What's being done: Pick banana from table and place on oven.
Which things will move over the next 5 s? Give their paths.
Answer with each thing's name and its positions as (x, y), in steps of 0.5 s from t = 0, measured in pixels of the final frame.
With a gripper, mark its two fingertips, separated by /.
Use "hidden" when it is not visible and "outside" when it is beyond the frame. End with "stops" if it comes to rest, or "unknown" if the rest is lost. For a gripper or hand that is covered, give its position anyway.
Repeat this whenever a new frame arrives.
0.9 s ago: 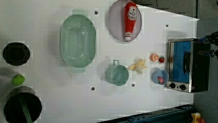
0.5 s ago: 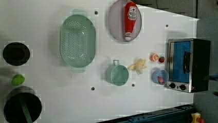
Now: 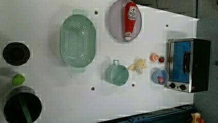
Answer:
peeled toy banana: (138, 66) (138, 66) (138, 66) (138, 66) (139, 66) (144, 68) (174, 65) (208, 64) (210, 66) (212, 74) (210, 71)
black robot gripper: (215, 63)/(217, 77) (162, 61)/(170, 74) (144, 59)/(152, 69) (140, 58)/(148, 68) (137, 63)/(143, 69) (142, 65)/(147, 70) (174, 61)/(179, 66) (210, 59)/(212, 65) (210, 62)/(214, 67) (210, 70)/(215, 74) (210, 66)/(217, 72)

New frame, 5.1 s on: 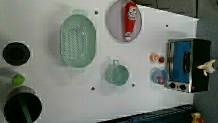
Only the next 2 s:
black robot gripper: (209, 61)/(217, 68) (216, 64)/(217, 74) outside outside (215, 63)/(217, 76)

